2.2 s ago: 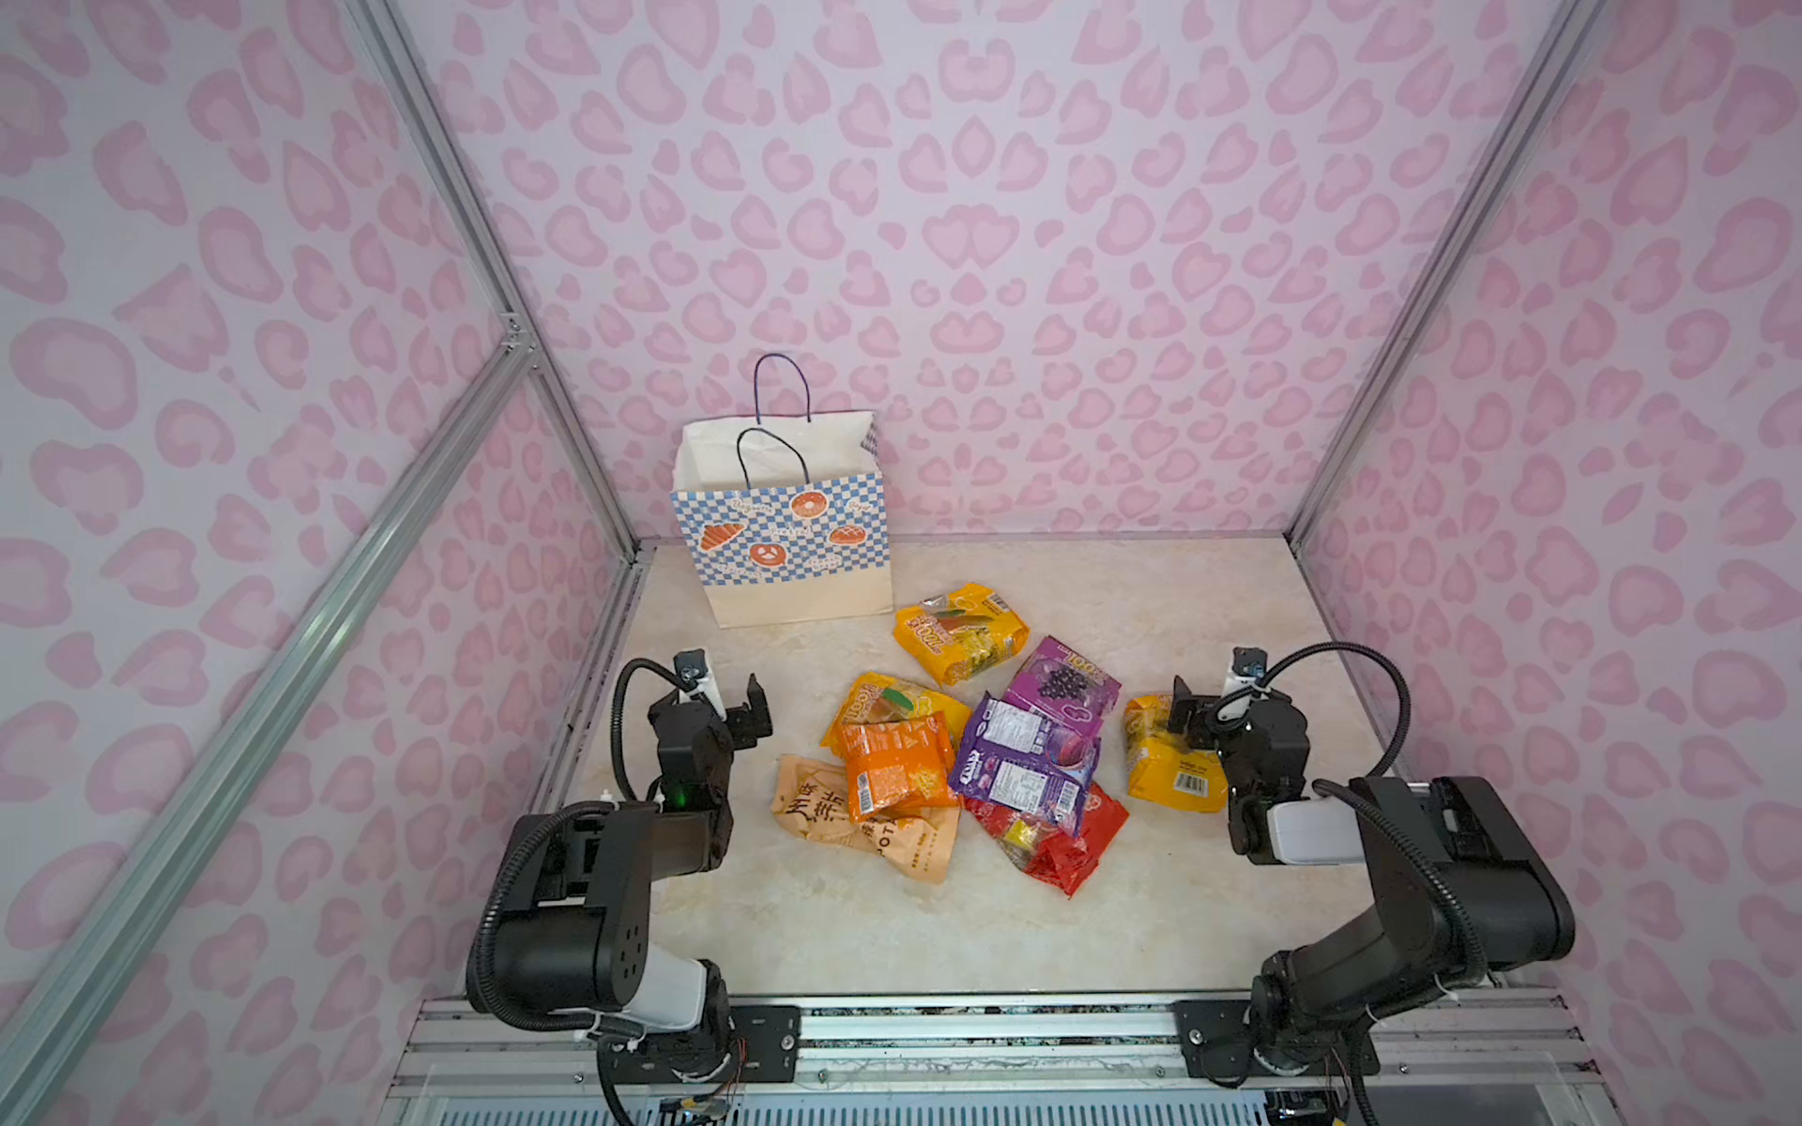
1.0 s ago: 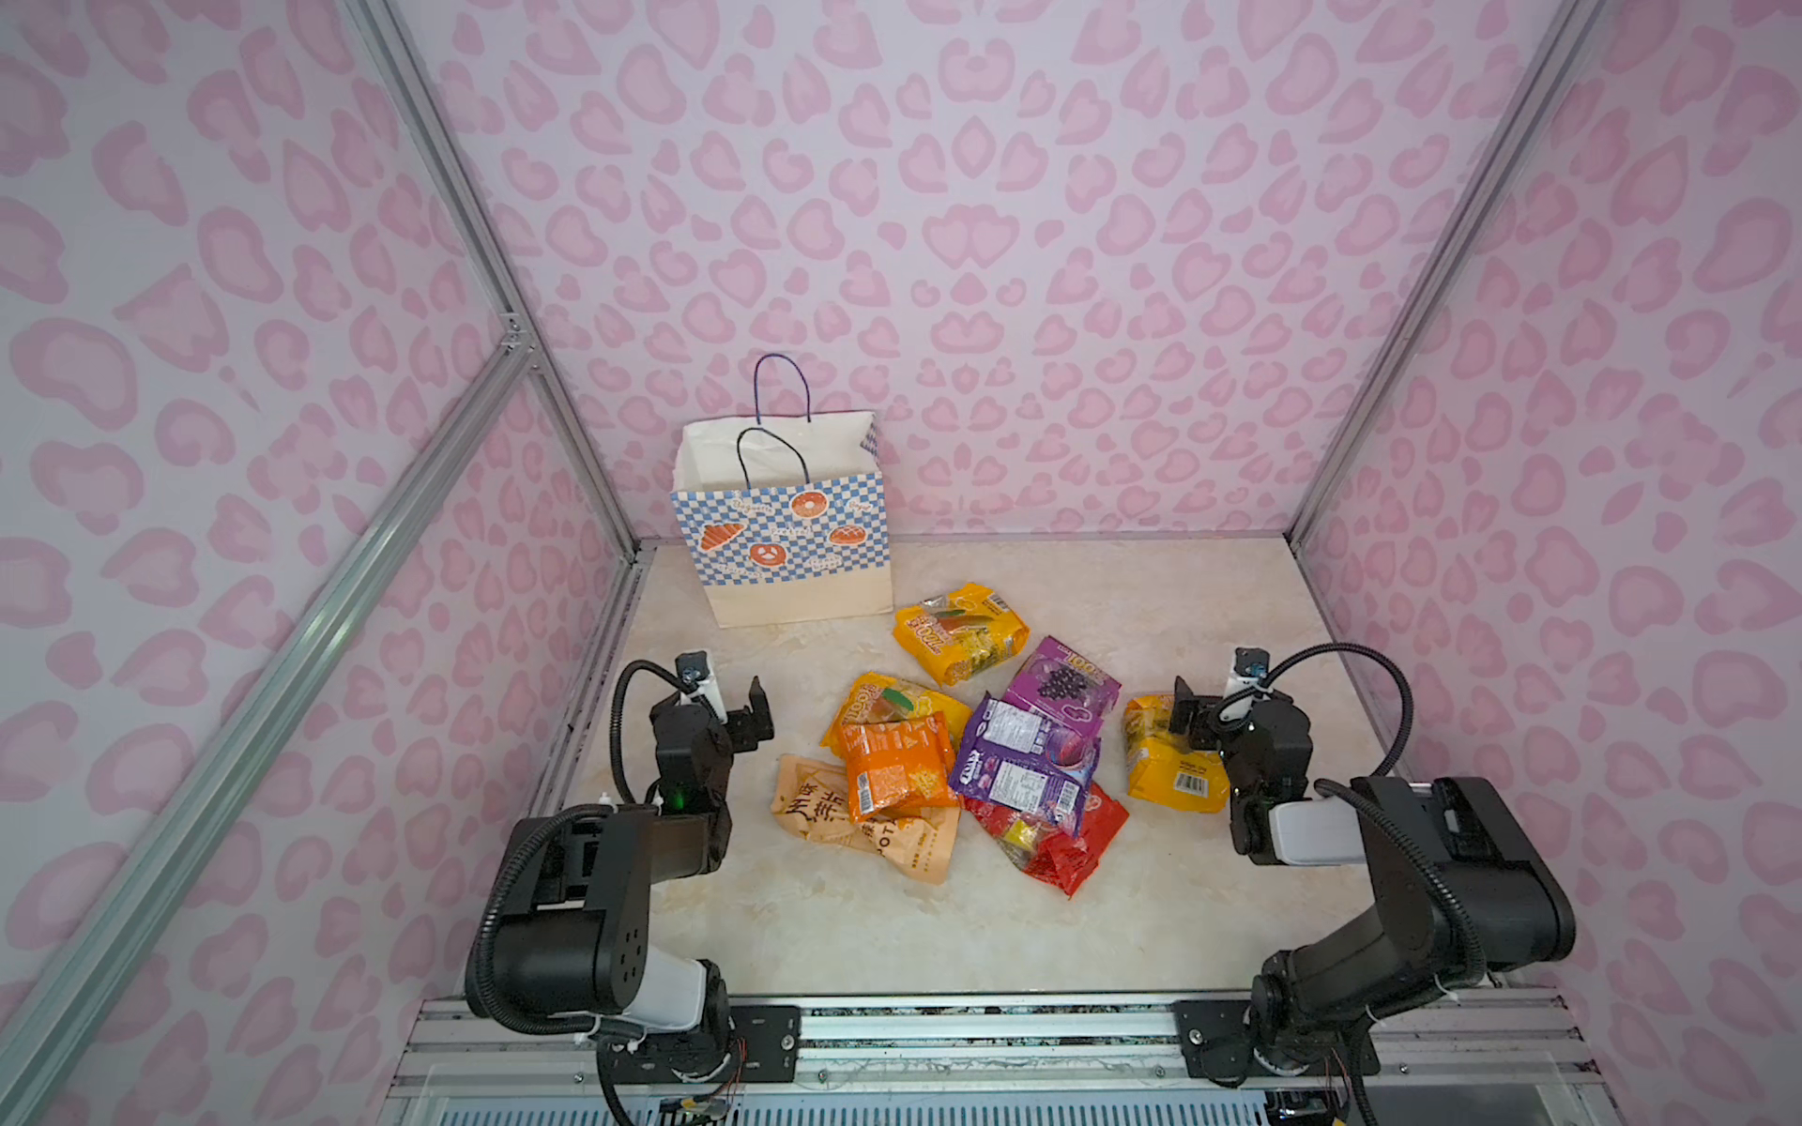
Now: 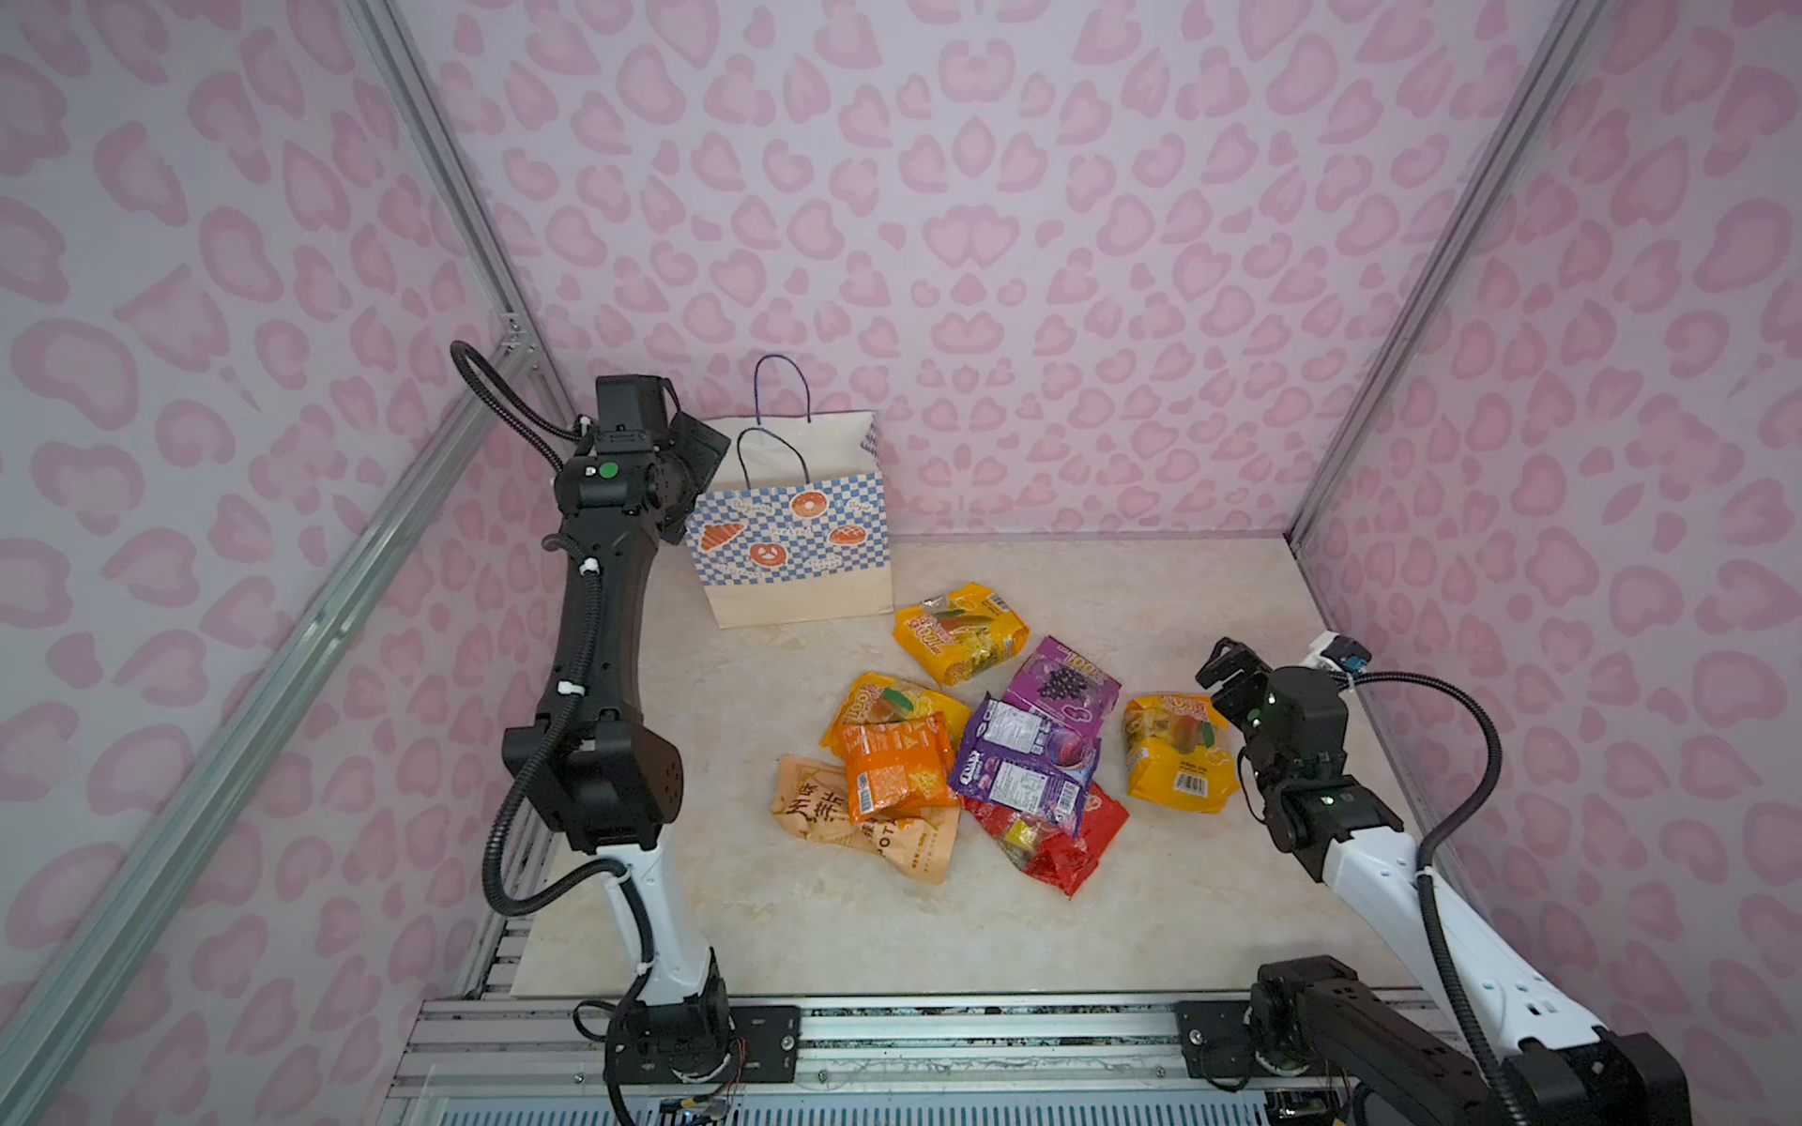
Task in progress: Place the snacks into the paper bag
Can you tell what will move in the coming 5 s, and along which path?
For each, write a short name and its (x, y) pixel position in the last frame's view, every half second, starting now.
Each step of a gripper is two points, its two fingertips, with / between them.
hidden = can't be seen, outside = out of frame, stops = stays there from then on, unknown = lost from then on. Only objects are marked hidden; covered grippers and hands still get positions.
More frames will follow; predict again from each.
blue checkered paper bag: (785, 521) (785, 521) (770, 526) (715, 561) (688, 606) (689, 636) (701, 643) (710, 645) (704, 646) (721, 639) (737, 632)
robot's left gripper: (679, 508)/(711, 442) (718, 533)/(726, 488) (714, 509)/(714, 504) (609, 497)/(610, 493) (598, 562)/(600, 559) (545, 583)/(601, 517) (569, 677)/(636, 604) (619, 678)/(657, 629) (601, 631)/(604, 628) (670, 611)/(673, 609) (676, 609)/(679, 607)
robot's right gripper: (1220, 643)/(1275, 691) (1181, 659)/(1245, 696) (1180, 654)/(1245, 689) (1139, 647)/(1208, 670) (1087, 657)/(1156, 669) (1084, 662)/(1152, 673) (1078, 659)/(1147, 669) (1084, 663)/(1153, 673) (1090, 668)/(1160, 677) (1106, 672)/(1170, 692) (1125, 699)/(1185, 727)

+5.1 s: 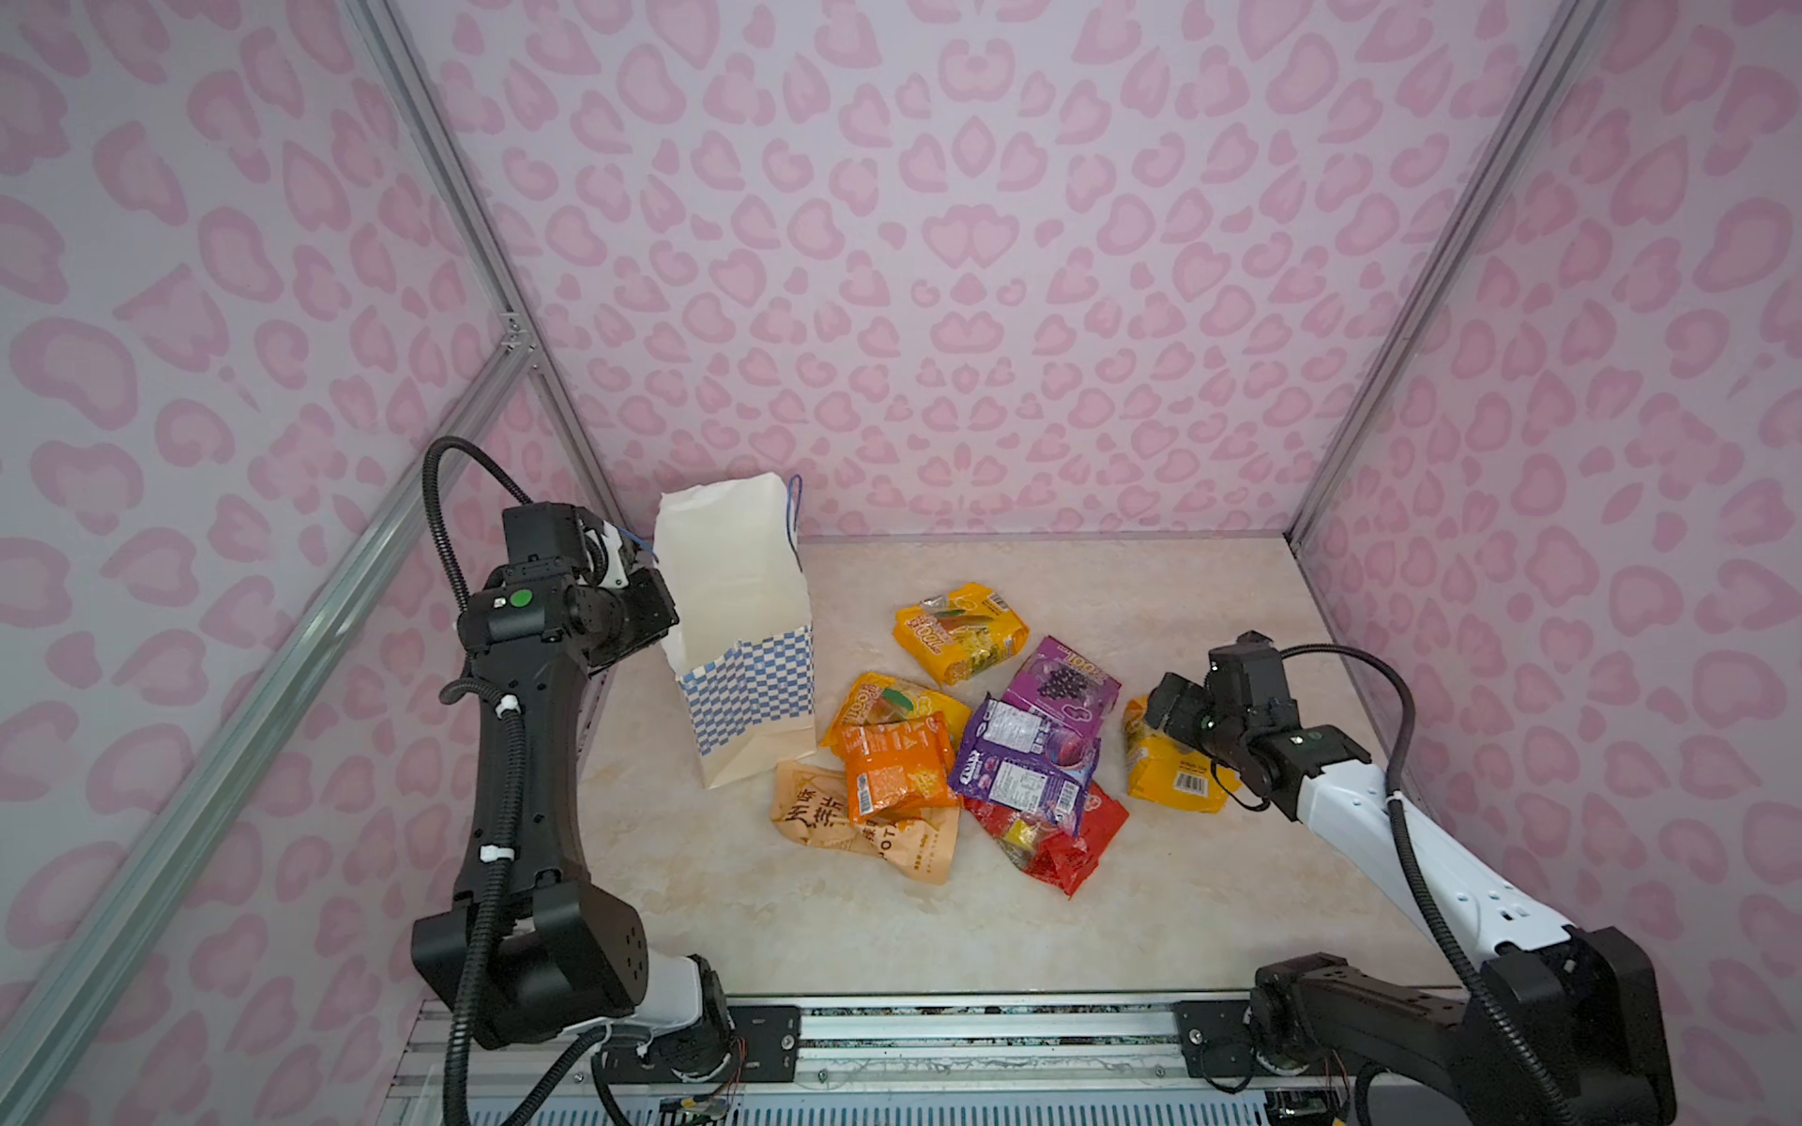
blue checkered paper bag: (740, 631) (721, 638) (718, 639) (723, 636) (735, 632) (764, 624) (775, 622) (780, 621) (763, 618) (746, 619) (780, 628)
yellow snack pack with barcode: (1180, 752) (1180, 752) (1178, 752) (1167, 741) (1142, 705) (1065, 586) (919, 520) (817, 541) (788, 603) (781, 637) hidden
robot's left gripper: (666, 615)/(669, 613) (665, 628)/(669, 626) (668, 629)/(671, 627) (669, 627)/(672, 625) (672, 615)/(675, 613) (703, 607)/(706, 605) (730, 605)/(733, 604) (729, 591)/(733, 590) (730, 588)/(733, 587) (738, 587)/(741, 586) (747, 572)/(750, 570)
robot's right gripper: (1154, 698)/(1219, 731) (1219, 745)/(1267, 786) (1203, 765)/(1237, 801) (1177, 760)/(1194, 779) (1178, 728)/(1180, 730) (1093, 598)/(1096, 598) (910, 524)/(912, 523) (792, 534)/(795, 534) (786, 598)/(789, 598) (775, 619)/(779, 617) (777, 544)/(827, 528)

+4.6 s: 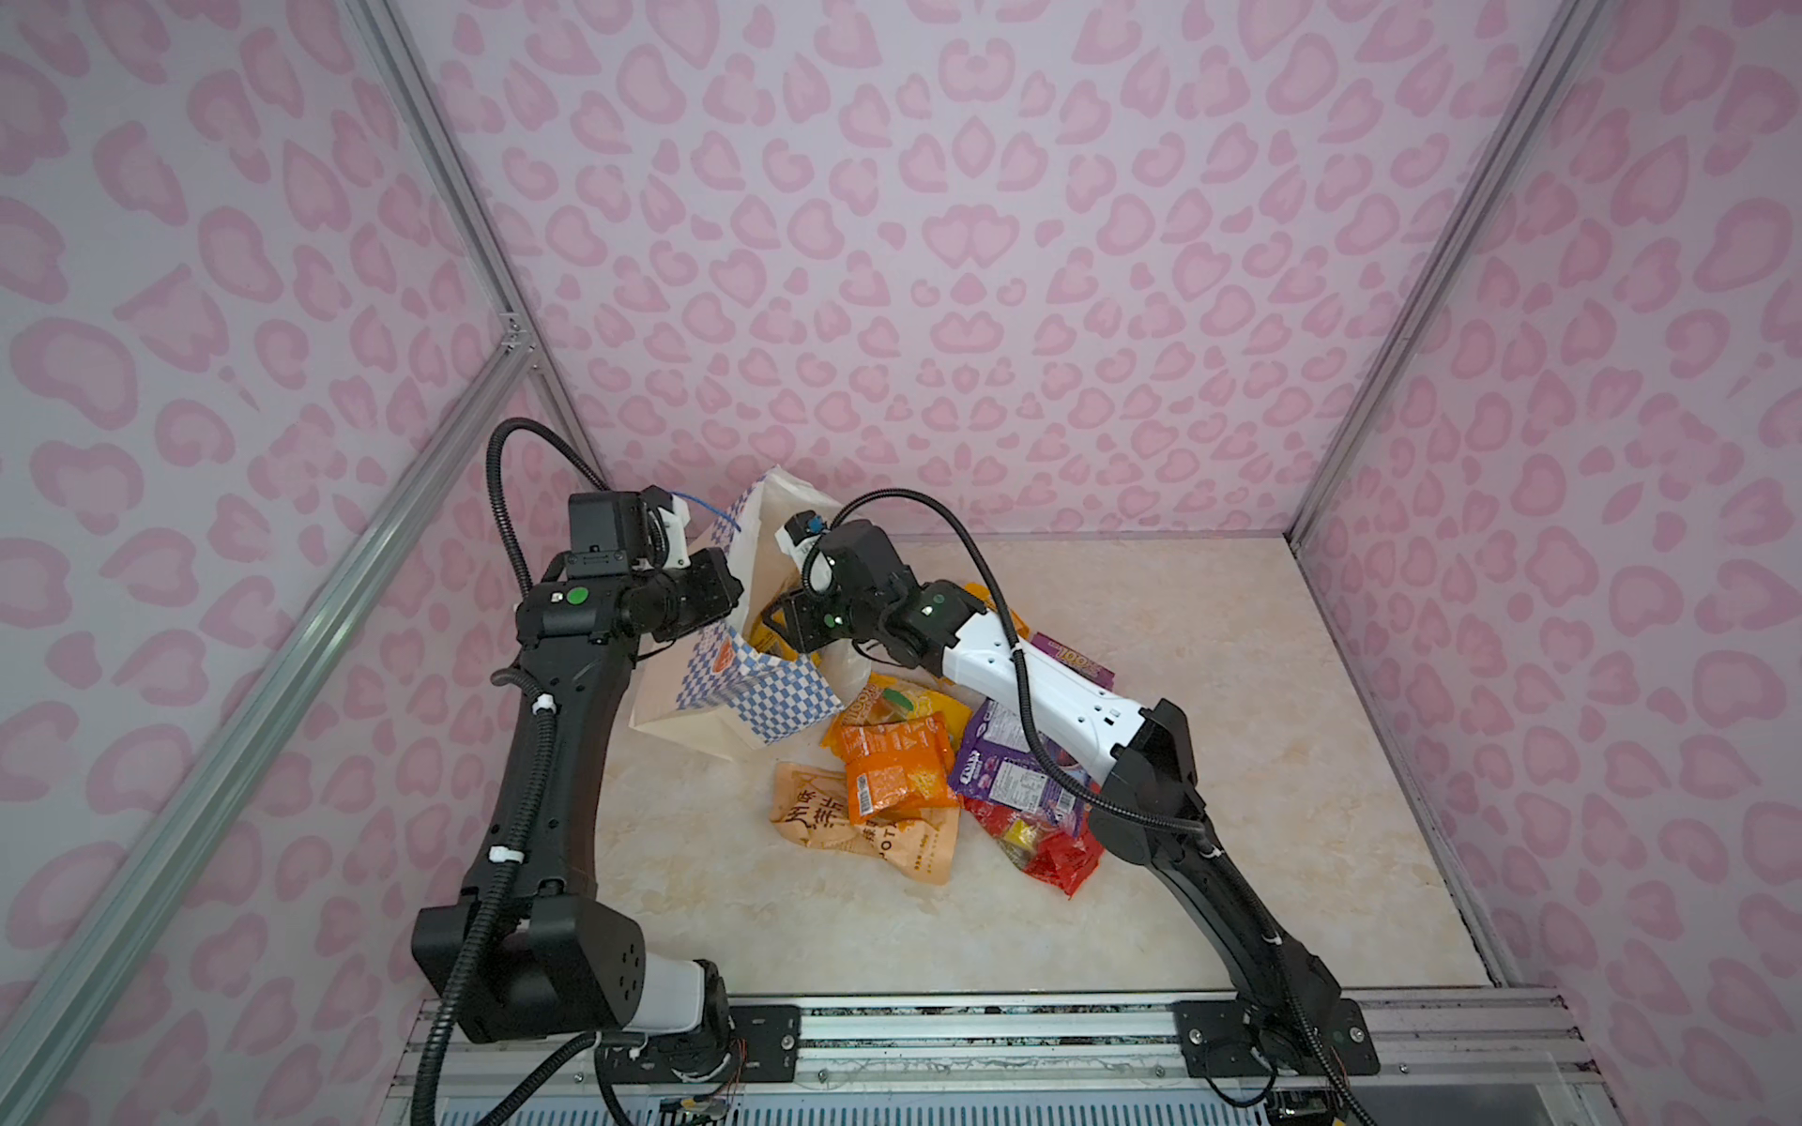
blue checkered paper bag: (746, 619) (788, 631) (796, 619) (780, 617) (766, 619) (759, 619) (749, 619) (749, 619) (749, 619) (768, 619) (785, 624)
purple and white snack pack: (1022, 763) (1022, 763) (1022, 763) (1022, 763) (1022, 763) (1022, 763) (1021, 764) (1015, 770) (1002, 783) (991, 663) (918, 542)
robot's left gripper: (740, 587)/(742, 586) (749, 564)/(751, 562) (754, 568)/(756, 566) (710, 595)/(712, 592) (695, 598)/(700, 593) (685, 606)/(695, 598) (679, 613)/(682, 611) (681, 616)/(684, 614) (683, 617)/(687, 616) (705, 615)/(707, 614) (748, 604)/(750, 603)
robot's right gripper: (759, 618)/(783, 609) (811, 510)/(871, 496) (947, 546)/(1006, 559) (865, 496)/(905, 511) (960, 547)/(1019, 559) (1090, 702)/(1150, 727) (1067, 716)/(1108, 743) (1046, 740)/(1083, 765) (1039, 753)/(1048, 757) (1028, 634)/(1031, 634) (973, 502)/(974, 502)

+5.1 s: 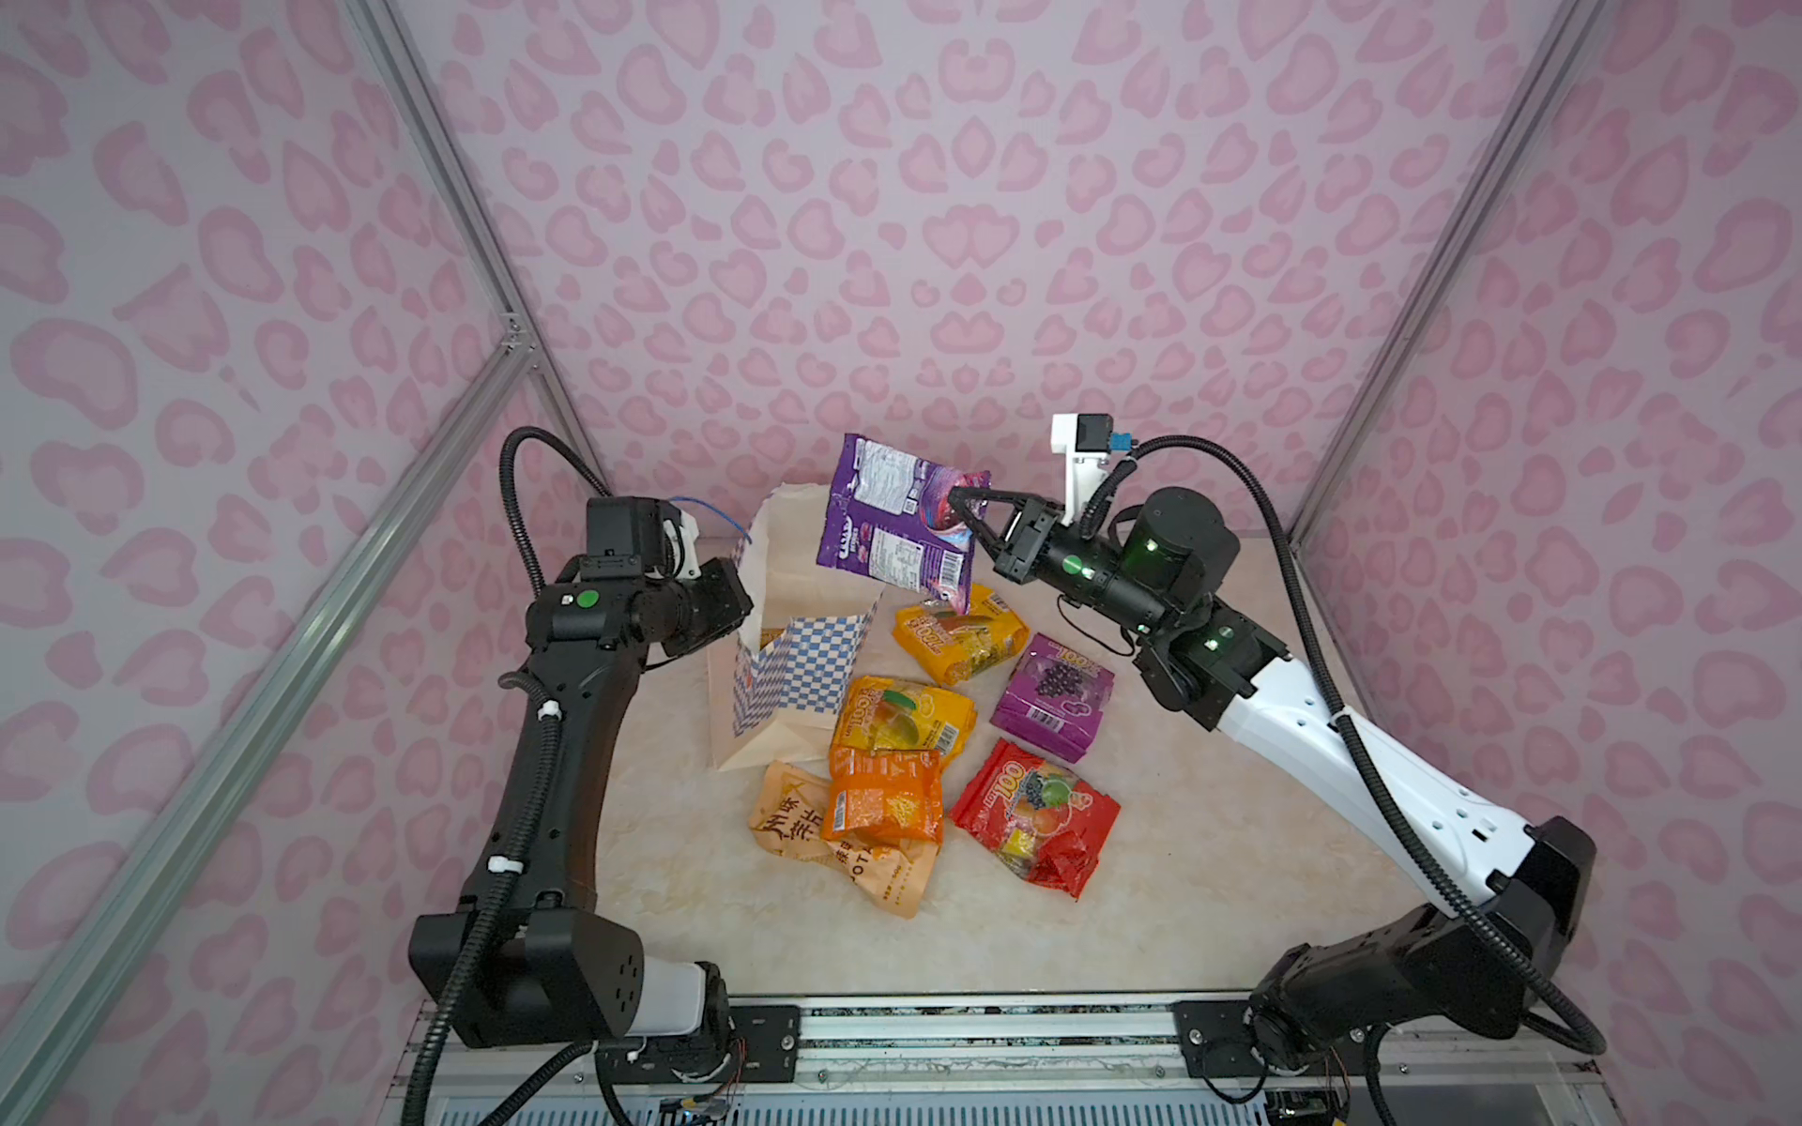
purple and white snack pack: (901, 518) (842, 526) (829, 550) (816, 574) (809, 586) (810, 583) (808, 583) (808, 583) (824, 587) (814, 598) (796, 605)
tan snack pack: (842, 836) (847, 844) (847, 844) (847, 844) (847, 844) (847, 844) (848, 843) (855, 827) (890, 762) (906, 699) (869, 561)
orange snack pack: (884, 794) (890, 797) (890, 797) (890, 797) (890, 797) (890, 797) (891, 795) (905, 771) (946, 690) (945, 638) (960, 650)
red snack pack: (1036, 816) (1036, 816) (1036, 816) (1036, 816) (1036, 816) (1039, 815) (1045, 810) (1053, 810) (1089, 820) (1107, 807) (1107, 799)
robot's left gripper: (750, 603)/(752, 601) (756, 597)/(759, 595) (757, 595)/(760, 594) (730, 596)/(732, 595) (711, 604)/(713, 602) (708, 609)/(710, 607) (708, 613)/(710, 611) (706, 618)/(708, 616) (752, 617)/(754, 616) (735, 599)/(738, 597) (738, 635)/(741, 633)
robot's right gripper: (949, 494)/(951, 494) (854, 495)/(857, 495) (799, 532)/(814, 532) (815, 523)/(873, 511) (923, 719)/(977, 682) (860, 898)/(880, 846) (854, 898)/(870, 855) (880, 843)/(881, 840) (968, 744)/(969, 742) (963, 688)/(965, 687) (948, 559)/(950, 559)

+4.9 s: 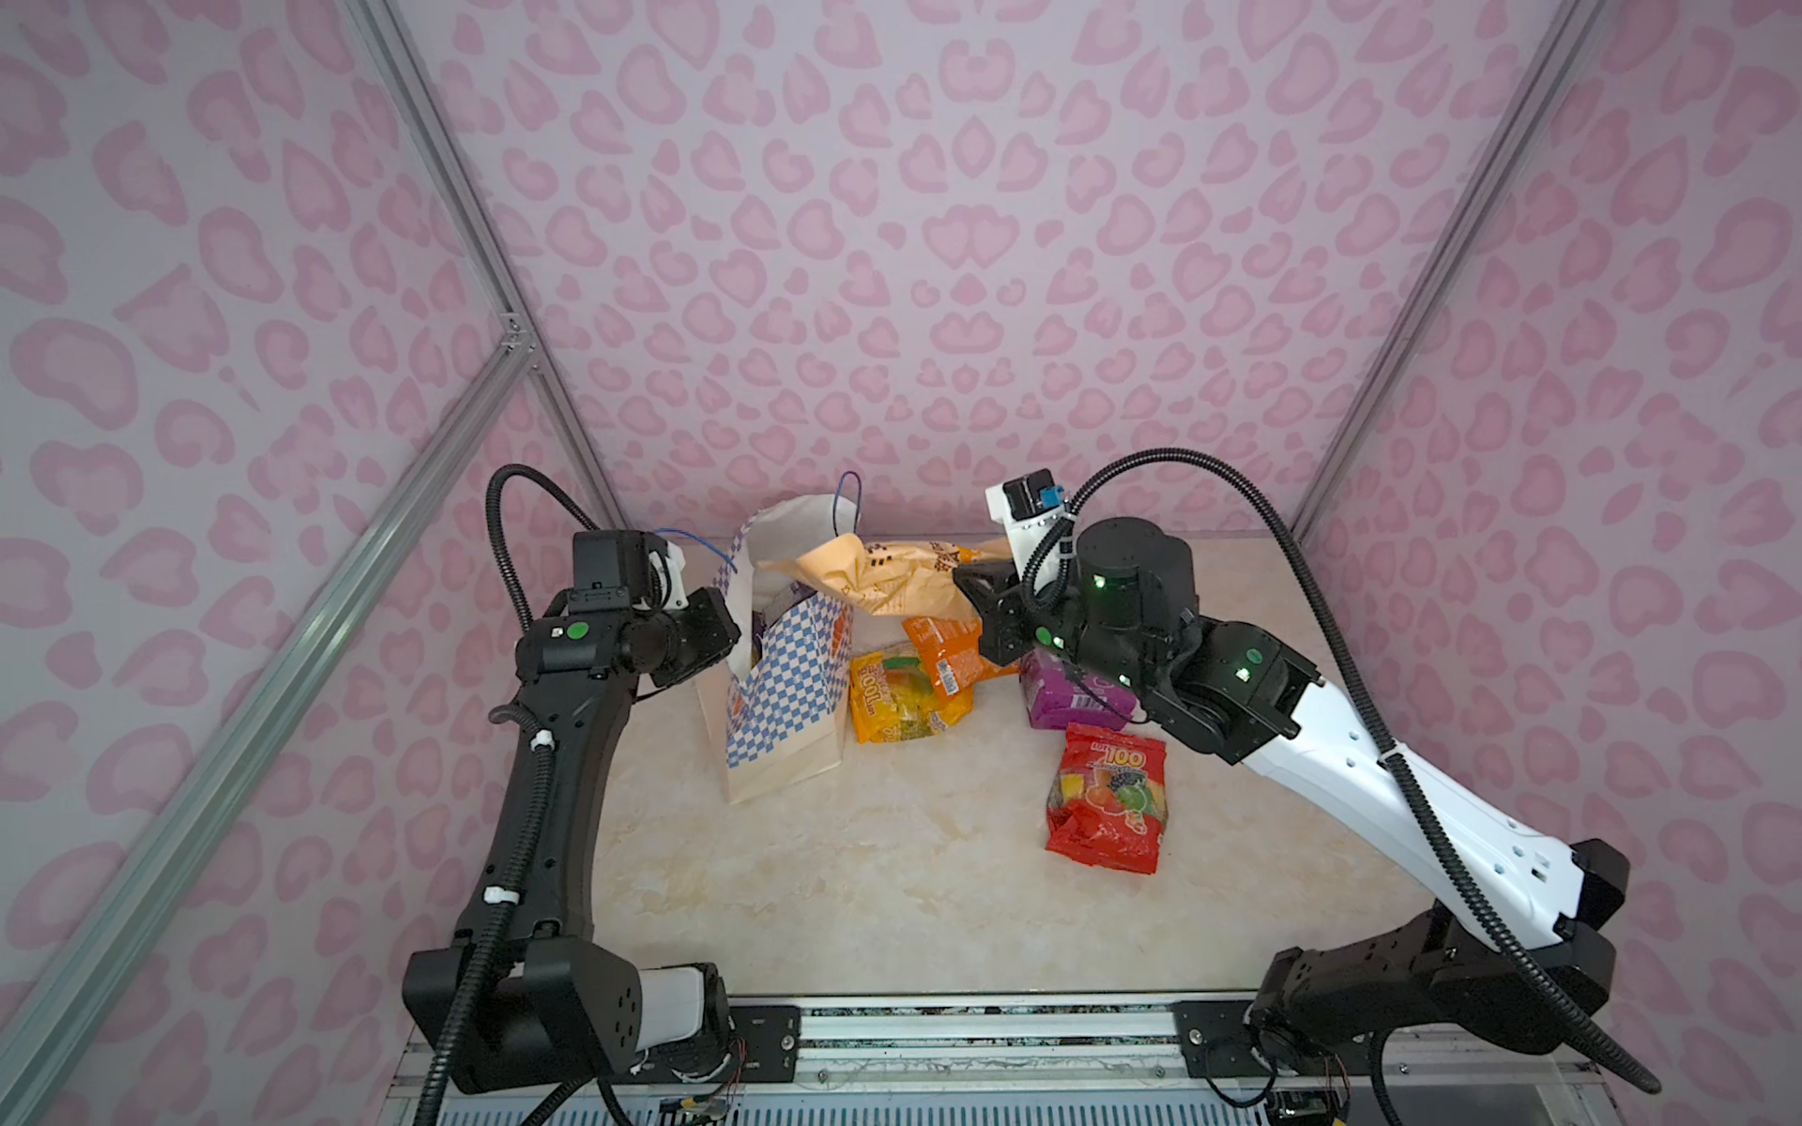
blue checkered paper bag: (783, 650) (777, 656) (760, 662) (752, 647) (755, 653) (755, 653) (746, 647) stops
purple and white snack pack: (797, 605) (791, 602) (777, 608) (755, 633) stops
tan snack pack: (884, 574) (769, 479) (670, 473) (701, 555) (740, 566) (749, 566) (724, 619) stops
robot's left gripper: (737, 632)/(740, 631) (723, 642)/(725, 640) (697, 649)/(699, 646) (688, 648)/(690, 645) (679, 647)/(682, 643) (676, 642)/(678, 638) (672, 638)/(675, 635) (648, 655)/(652, 651) (666, 656)/(669, 653) stops
robot's right gripper: (953, 575)/(955, 574) (845, 498)/(847, 498) (751, 503)/(752, 503) (764, 569)/(766, 569) (804, 584)/(805, 585) (800, 583)/(802, 584) (765, 539)/(807, 557) (900, 567)/(963, 568) (986, 653)/(1038, 681) (958, 628)/(981, 673) (974, 631)/(992, 680)

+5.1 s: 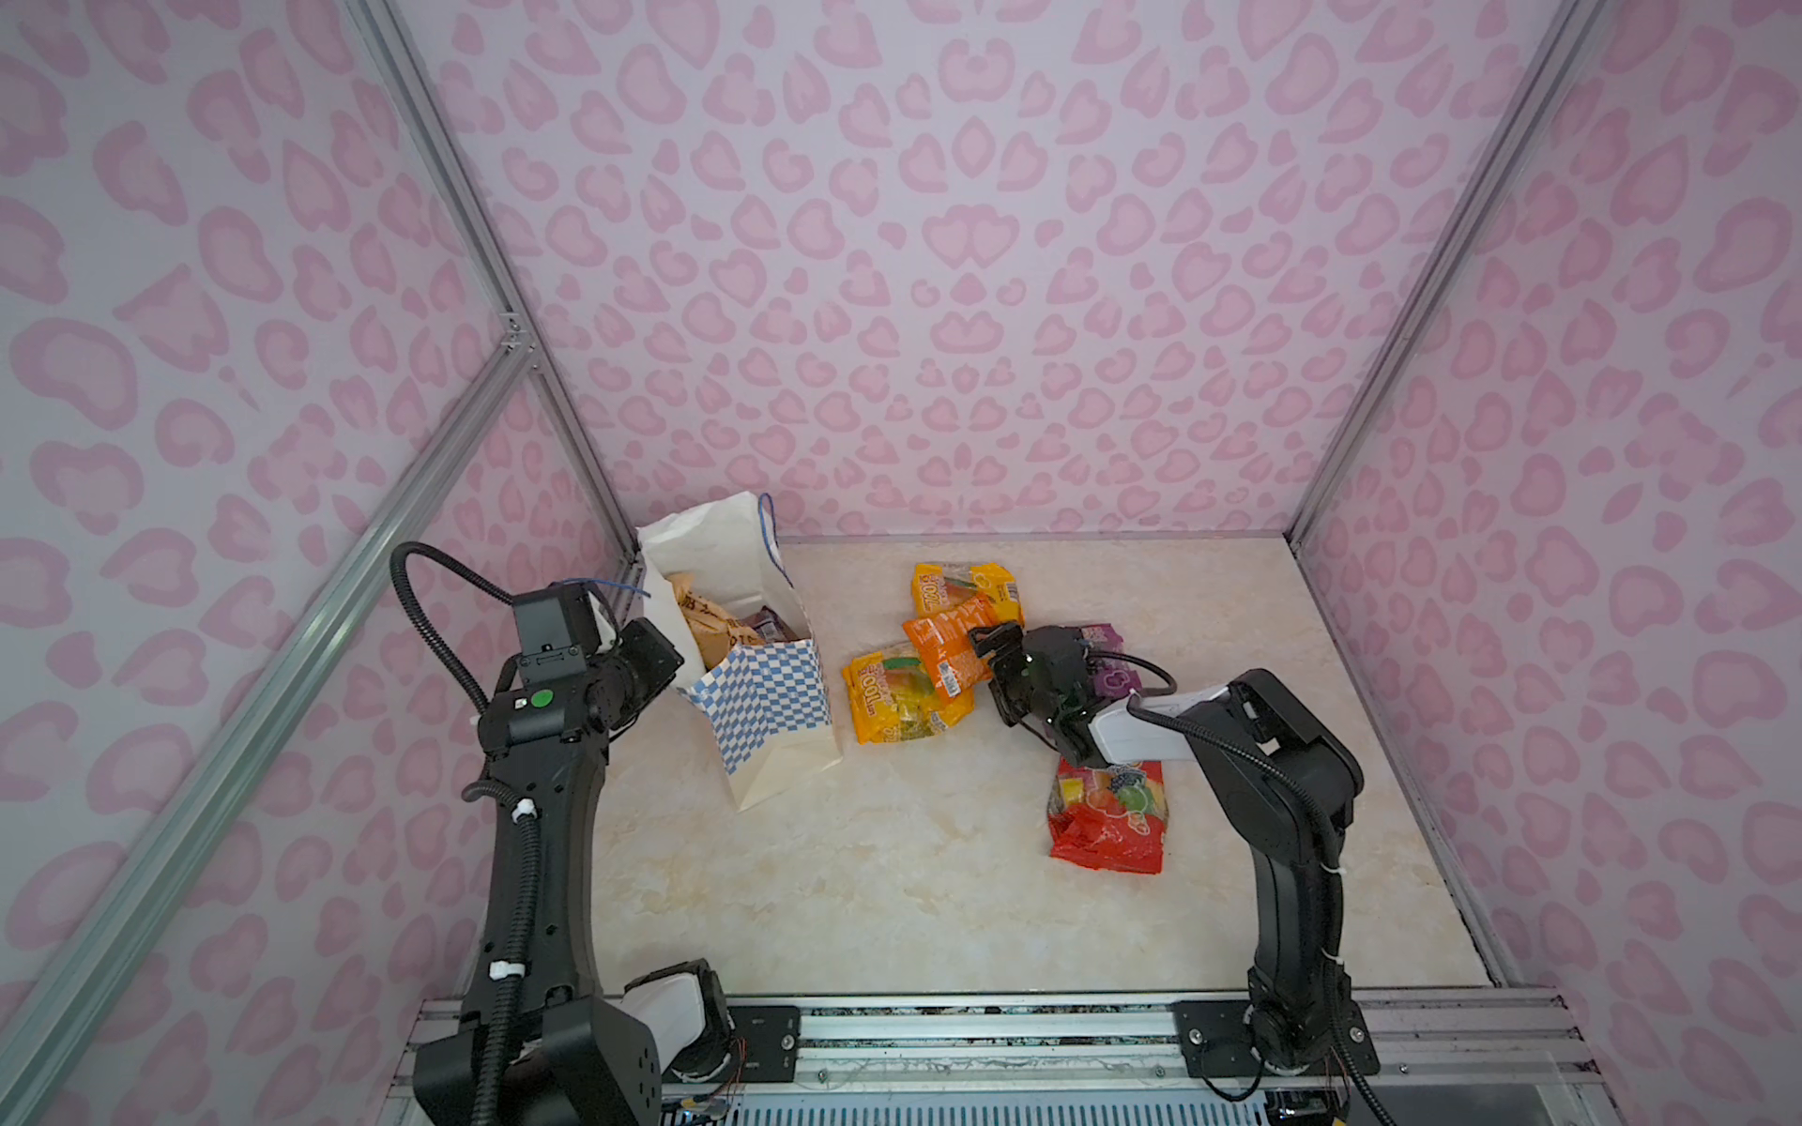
blue checkered paper bag: (740, 647) (740, 647) (740, 647) (740, 647) (740, 647) (740, 647) (742, 647) (748, 645) (738, 649) (823, 655) (869, 649)
purple and white snack pack: (757, 631) (757, 631) (757, 631) (757, 631) hidden hidden (757, 631) hidden (766, 633) (856, 645) hidden
tan snack pack: (715, 625) (715, 625) (715, 625) (715, 625) hidden hidden hidden (704, 608) hidden hidden (870, 611)
orange snack pack: (952, 645) (952, 622) (946, 540) (805, 504) (711, 563) (717, 619) (719, 612) (739, 592) (732, 604) (833, 606) (881, 632)
yellow mango snack pack: (907, 692) (907, 692) (907, 692) (907, 692) (907, 692) (907, 692) (907, 692) (907, 692) (907, 692) (954, 692) (1009, 695)
robot's left gripper: (667, 656)/(670, 654) (668, 655)/(670, 653) (669, 655)/(671, 653) (670, 655)/(673, 653) (669, 651)/(672, 648) (669, 652)/(673, 649) (673, 649)/(676, 646) (686, 626)/(688, 623) (667, 644)/(672, 638) (771, 622)/(773, 621) (838, 613)/(840, 612)
robot's right gripper: (974, 631)/(992, 680) (981, 610)/(988, 630) (949, 525)/(960, 530) (802, 495)/(814, 492) (687, 543)/(699, 538) (683, 566)/(744, 541) (760, 543)/(838, 513) (761, 562)/(813, 543) (764, 540)/(766, 539) (869, 556)/(871, 556) (971, 569)/(972, 569)

